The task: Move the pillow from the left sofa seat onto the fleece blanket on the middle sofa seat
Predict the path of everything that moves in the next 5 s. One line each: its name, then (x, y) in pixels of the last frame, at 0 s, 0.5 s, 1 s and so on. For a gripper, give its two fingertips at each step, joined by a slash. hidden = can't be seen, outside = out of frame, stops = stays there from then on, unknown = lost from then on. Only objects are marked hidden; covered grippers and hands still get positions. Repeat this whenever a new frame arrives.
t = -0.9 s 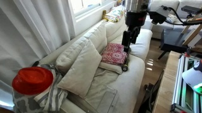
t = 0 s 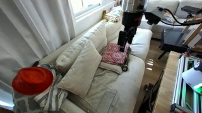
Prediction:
cream square pillow: (82, 71) (82, 71) (82, 71) (82, 71) (82, 71) (82, 71) (81, 71) (81, 71) (82, 70) (85, 67) (89, 62)
gripper: (129, 44)/(122, 51) (106, 50)/(95, 54) (93, 57)/(81, 58) (91, 57)/(79, 58) (90, 58)/(79, 58) (88, 60)/(78, 59) (84, 61)/(75, 59) (83, 62)/(79, 60) (83, 61)/(82, 60) (85, 57)/(84, 56) (90, 49)/(89, 49)

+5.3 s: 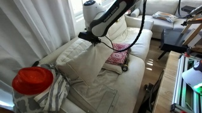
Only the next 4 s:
cream square pillow: (91, 60) (97, 58) (102, 56) (110, 52) (115, 50) (116, 52) (114, 53) (107, 53) (109, 53)
gripper: (94, 46)/(93, 45) (105, 40)/(103, 40) (105, 41)/(104, 41) (113, 36)/(112, 35) (121, 33)/(120, 33) (121, 37)/(120, 37) (116, 39)/(113, 39) (116, 35)/(109, 35) (121, 26)/(113, 26)

